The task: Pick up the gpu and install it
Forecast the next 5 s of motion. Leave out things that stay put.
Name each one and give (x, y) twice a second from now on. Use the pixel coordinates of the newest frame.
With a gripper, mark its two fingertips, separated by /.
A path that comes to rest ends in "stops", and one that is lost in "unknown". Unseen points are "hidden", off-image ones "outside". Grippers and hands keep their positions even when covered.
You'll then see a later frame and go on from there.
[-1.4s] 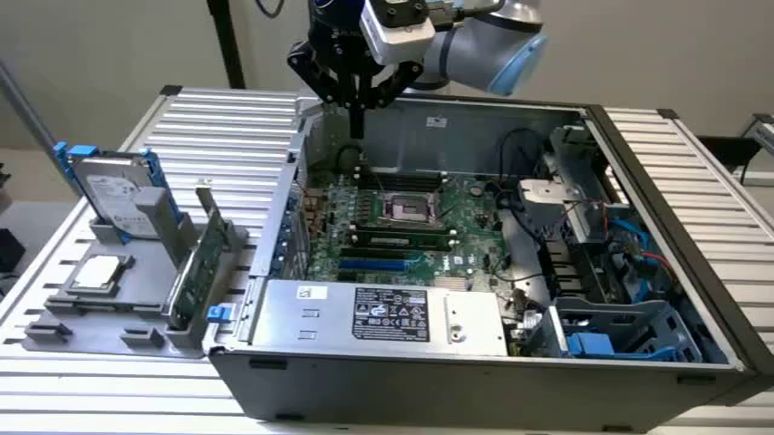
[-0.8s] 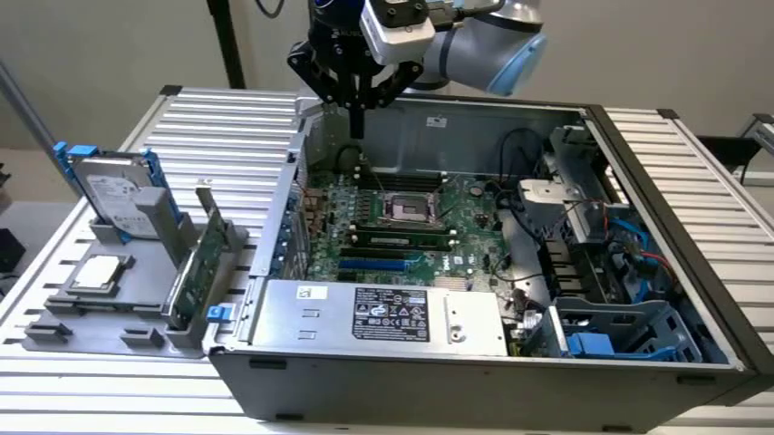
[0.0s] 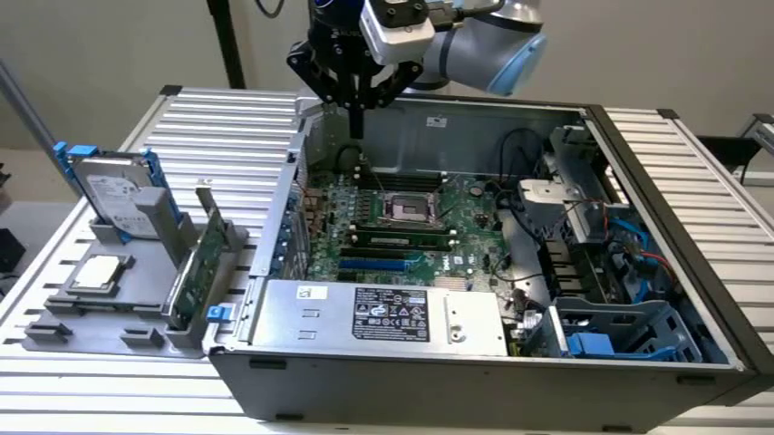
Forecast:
gripper: (358, 135)/(357, 135) (344, 137)/(344, 137) (324, 140)/(323, 140) (302, 144)/(302, 144) (281, 148)/(281, 148) (261, 152)/(260, 152) (243, 156)/(242, 156) (228, 162)/(228, 162) (215, 169)/(214, 169) (200, 175)/(199, 175) (184, 182)/(183, 182)

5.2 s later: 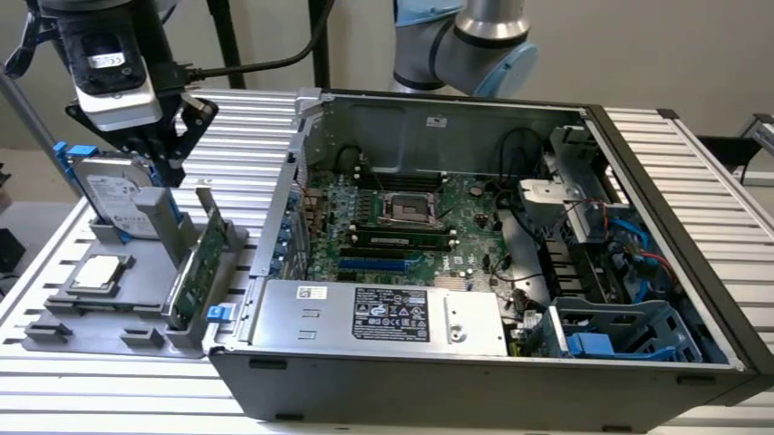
gripper: (177, 185)/(177, 185) (161, 194)/(161, 194) (161, 195)/(160, 195) (161, 195)/(160, 195) (161, 195)/(160, 195) (167, 195)/(153, 195) (175, 197)/(144, 195) (177, 202)/(140, 200) (179, 208)/(143, 206) (183, 214)/(147, 212) (186, 220)/(150, 219)

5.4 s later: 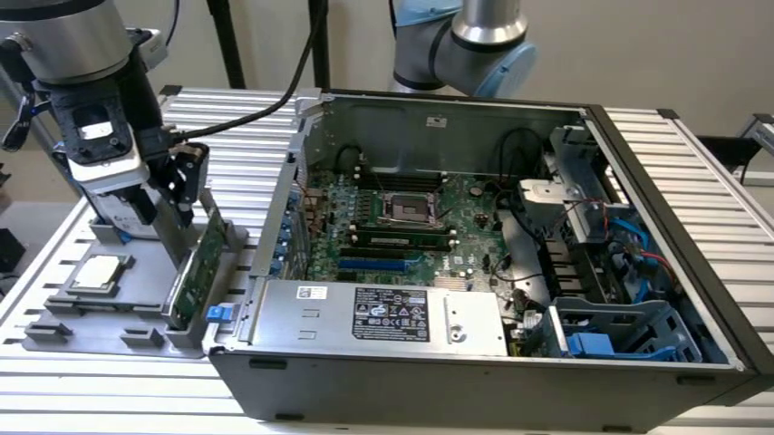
gripper: (188, 226)/(153, 224) (190, 232)/(156, 230) (192, 238)/(158, 237) (194, 244)/(161, 243) (196, 251)/(163, 249) (199, 256)/(166, 254) (201, 261)/(169, 259) (203, 265)/(172, 263) (206, 266)/(176, 264) stops

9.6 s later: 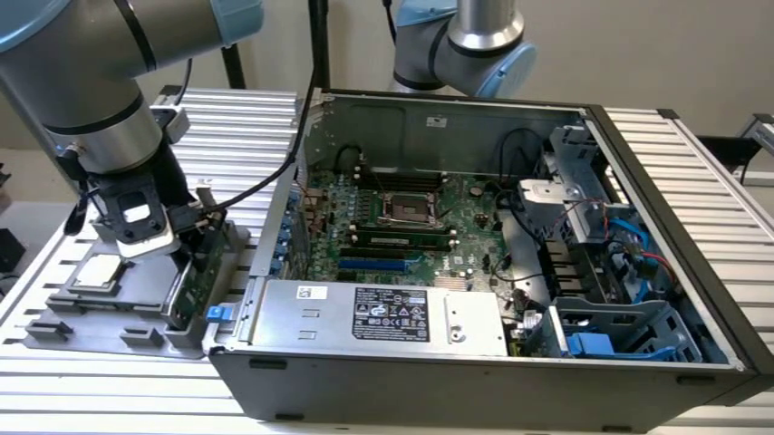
green graphics card: (197, 268) (197, 268) (196, 267) (194, 265) (190, 259) (185, 249) (179, 238) (173, 225) (171, 211) (174, 197) (182, 185)
gripper: (203, 270)/(189, 269) (203, 270)/(189, 269) (203, 270)/(189, 269) (201, 267)/(188, 267) (197, 260)/(183, 259) (191, 248)/(177, 248) (185, 235)/(170, 235) (179, 222)/(163, 221) (176, 207)/(160, 206) (184, 192)/(167, 191) (193, 175)/(176, 174)

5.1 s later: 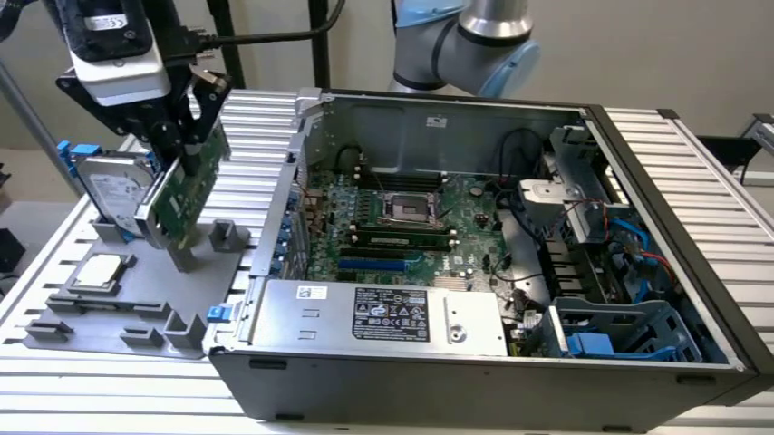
green graphics card: (184, 182) (199, 175) (216, 168) (235, 164) (255, 159) (276, 156) (304, 155) (331, 154) (358, 153) (386, 152) (404, 152)
gripper: (195, 172)/(178, 170) (212, 160)/(194, 158) (230, 147)/(212, 146) (250, 135)/(231, 132) (273, 131)/(253, 129) (298, 131)/(279, 129) (324, 132)/(305, 130) (349, 132)/(330, 130) (375, 133)/(356, 131) (400, 133)/(382, 131) (421, 134)/(403, 132)

